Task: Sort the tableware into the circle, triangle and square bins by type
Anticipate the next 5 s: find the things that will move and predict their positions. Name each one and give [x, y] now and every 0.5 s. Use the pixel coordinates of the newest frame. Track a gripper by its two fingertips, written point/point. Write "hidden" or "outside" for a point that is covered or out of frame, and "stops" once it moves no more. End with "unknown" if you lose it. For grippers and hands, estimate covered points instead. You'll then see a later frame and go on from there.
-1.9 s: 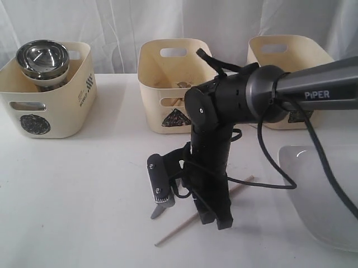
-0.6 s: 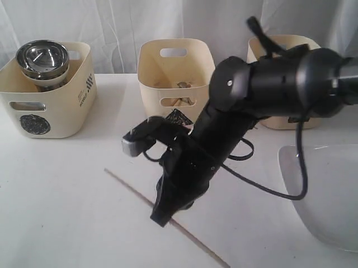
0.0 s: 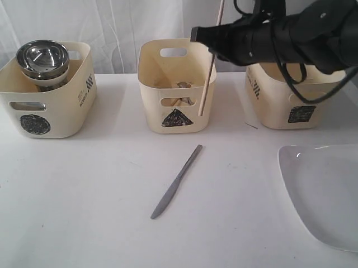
wooden chopstick: [212, 55] [196, 49] [187, 71] [185, 87] [185, 87] hidden [185, 87] stops
metal table knife: [177, 182] [177, 182] [177, 182] [177, 182] [177, 182] [177, 182] [177, 182] [177, 181] [173, 176] [160, 172] [133, 170]
robot's right gripper: [211, 50]/[214, 51] [205, 19]/[208, 20] [183, 42]/[194, 47] [196, 94]/[209, 97] [171, 155]/[201, 162] [171, 144]/[196, 151] [175, 159]/[199, 165] [190, 166]/[195, 167] [177, 147]/[182, 148] [176, 112]/[176, 112] [193, 128]/[195, 127]

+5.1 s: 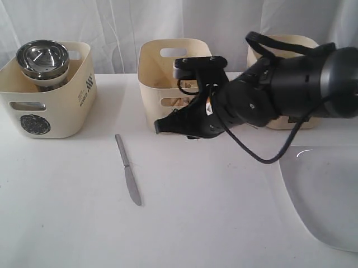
wooden chopstick: [185, 87] hidden hidden [185, 87] [185, 87] [185, 87] [185, 87] [185, 87] [184, 91] [182, 96] [182, 96]
metal table knife: [128, 170] [128, 170] [128, 170] [128, 170] [132, 175] [154, 175] [175, 133] [187, 64] [188, 64] [185, 94] [185, 94]
robot's right gripper: [183, 129]/[192, 127] [117, 147]/[141, 138] [105, 149]/[127, 140] [113, 160]/[134, 150] [123, 158]/[127, 156] [138, 164]/[144, 163] [205, 50]/[209, 54] [200, 27]/[203, 30] [185, 47]/[192, 50] [205, 71]/[214, 69] [256, 170]/[279, 148]

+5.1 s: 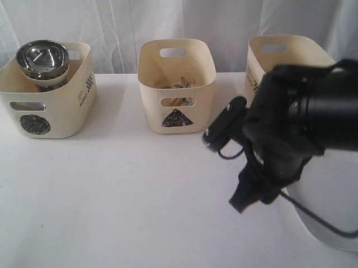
white square plate: [335, 195] [335, 195] [335, 195] [333, 188] [318, 164] [342, 136] [344, 53] [315, 21] [298, 31] [289, 56] [281, 67]
robot's right gripper: [260, 186]/[283, 162] [294, 236]/[314, 210] [302, 239]/[320, 213] [309, 232]/[315, 225] [290, 187]/[293, 186] [331, 174]/[334, 173] [330, 59]/[333, 57] [287, 20]/[290, 18] [255, 23]/[257, 21] [249, 54]/[251, 53] [249, 65]/[252, 63]

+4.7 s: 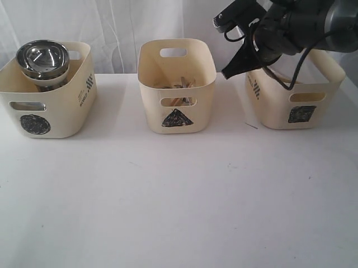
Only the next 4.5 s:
white square plate: [293, 63] [271, 70] [267, 71] stops
cream bin with square label: [294, 82] [284, 85] stops
robot's right gripper: [253, 59]/[254, 57] [246, 60]/[260, 52] [302, 31]/[302, 30] outside outside outside outside stops

